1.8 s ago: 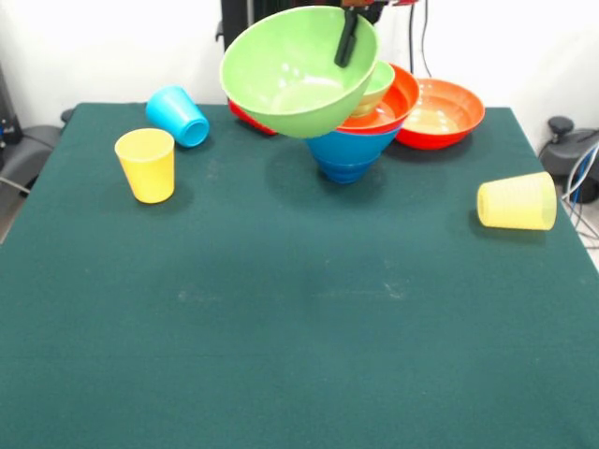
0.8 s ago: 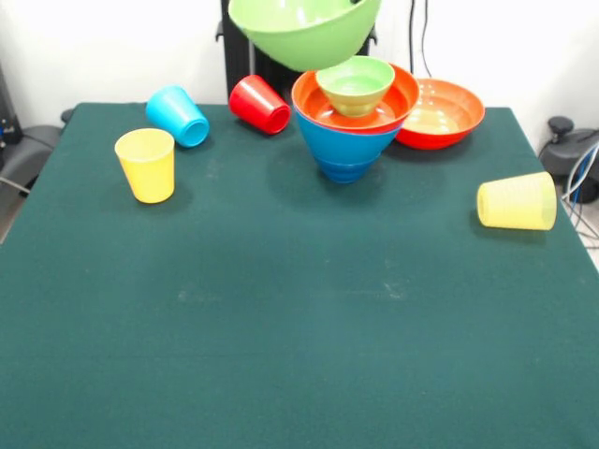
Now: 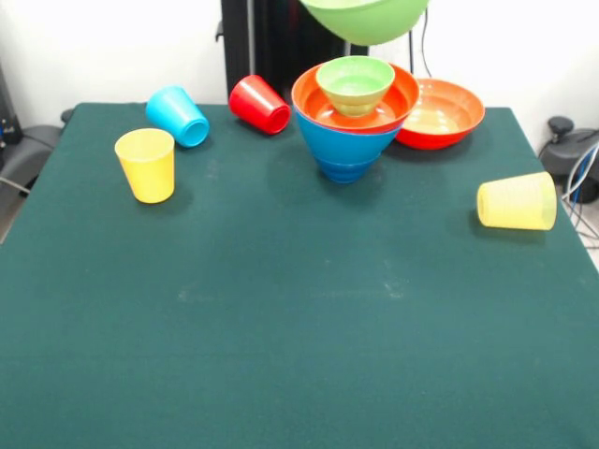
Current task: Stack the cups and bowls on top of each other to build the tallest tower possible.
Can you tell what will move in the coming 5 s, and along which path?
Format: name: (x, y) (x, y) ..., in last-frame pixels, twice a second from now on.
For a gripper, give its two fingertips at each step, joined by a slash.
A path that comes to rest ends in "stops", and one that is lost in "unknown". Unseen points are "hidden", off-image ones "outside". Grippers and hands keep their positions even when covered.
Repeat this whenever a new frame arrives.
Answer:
large green bowl: (362, 0) (375, 0) (370, 1) (362, 5) (352, 15) (353, 19) (355, 23) (351, 22) (347, 19) (349, 25) (347, 28)
red and black gripper: outside outside outside outside (390, 5)/(397, 7) (390, 11)/(396, 13) (390, 15)/(397, 17) (387, 15)/(393, 17) (382, 14)/(388, 16) (382, 19)/(389, 21) (380, 21)/(386, 23)

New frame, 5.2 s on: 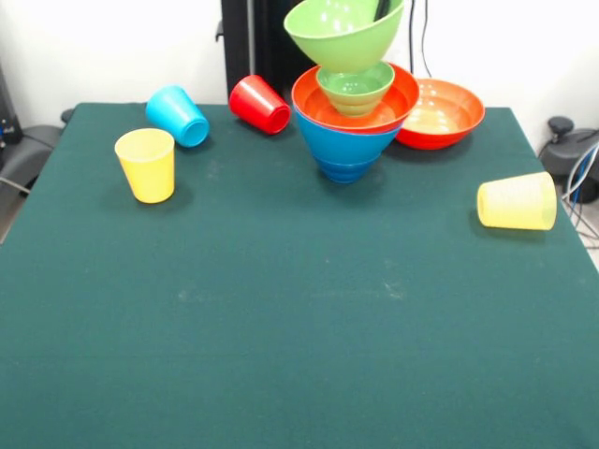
large green bowl: (344, 28) (340, 31) (344, 31) (343, 35) (345, 37) (344, 37) (342, 38) (345, 46) (345, 48) (339, 49) (338, 50)
red and black gripper: (377, 21)/(384, 22) (372, 23)/(379, 25) (376, 24)/(383, 26) (375, 29)/(381, 30) (377, 30)/(384, 32) (377, 30)/(384, 32) (374, 32)/(381, 34) (376, 40)/(383, 42) (376, 43)/(382, 45) (371, 44)/(377, 46) (370, 44)/(376, 46)

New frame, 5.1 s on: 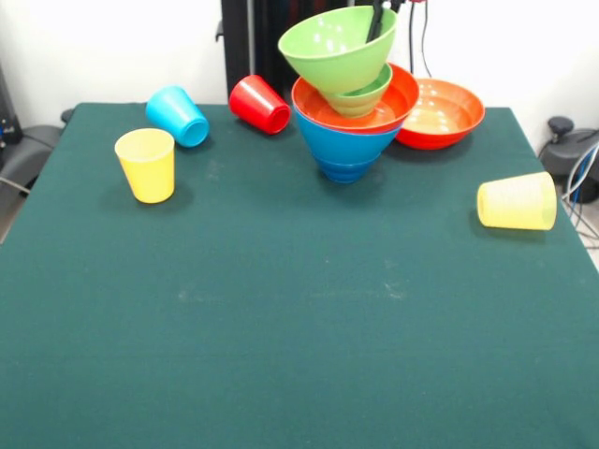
large green bowl: (338, 50) (340, 49) (346, 45) (350, 43) (349, 44) (348, 46) (346, 48) (346, 50) (343, 52) stops
red and black gripper: (370, 44)/(376, 46) (372, 43)/(378, 45) (380, 38)/(386, 39) (385, 35)/(391, 37) (384, 36)/(391, 38) (382, 37)/(389, 39) (381, 40)/(388, 42) (380, 44)/(387, 46) (375, 50)/(382, 51) (370, 50)/(377, 51) (368, 49)/(380, 52)

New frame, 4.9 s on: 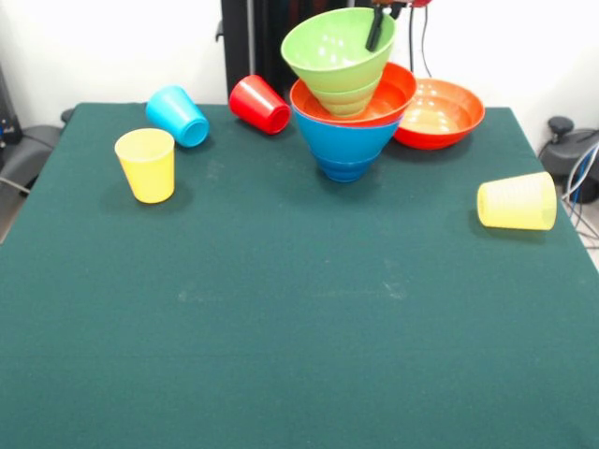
red and black gripper: (370, 50)/(377, 51) (359, 49)/(392, 52) (360, 49)/(392, 52) (370, 47)/(400, 49) (389, 22)/(423, 24) (393, 0)/(427, 3) outside (363, 0)/(398, 2) outside outside outside

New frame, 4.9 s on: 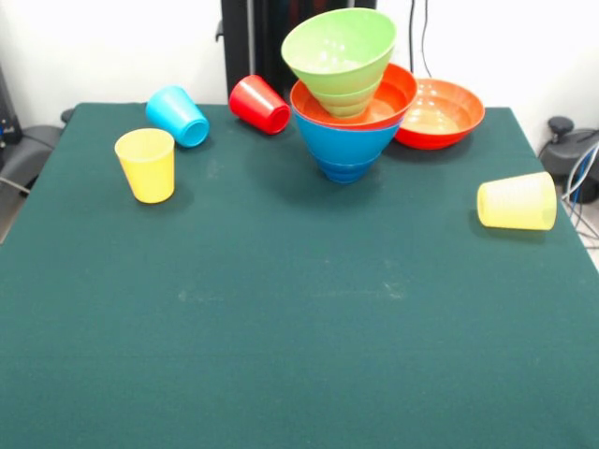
red and black gripper: outside (163, 0)/(207, 0) (165, 5)/(209, 6) (166, 10)/(209, 11) (170, 20)/(211, 19) (197, 59)/(233, 54) (195, 68)/(232, 63) (169, 71)/(207, 67) (167, 108)/(207, 102) (179, 142)/(219, 132) (184, 146)/(223, 137)

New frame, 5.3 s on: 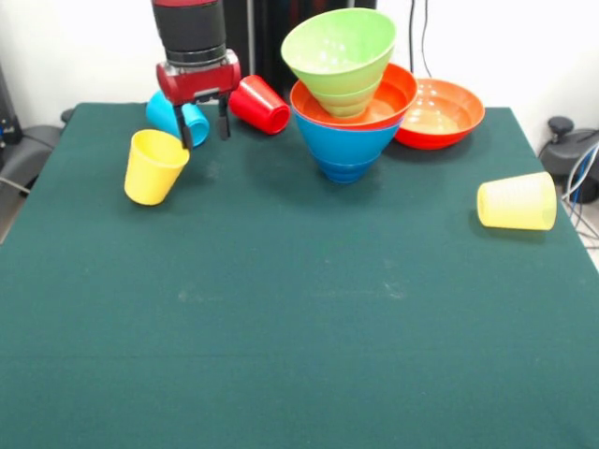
yellow cup: (154, 166) (147, 168) (139, 169) (132, 170) (125, 172) stops
red and black gripper: (187, 149)/(226, 139) (180, 149)/(218, 140) (170, 146)/(208, 137) (169, 146)/(207, 136) (164, 145)/(204, 136) (139, 134)/(181, 127) (117, 126)/(162, 120) (132, 138)/(176, 132) (151, 151)/(192, 143) (140, 150)/(179, 142) (127, 147)/(166, 141)

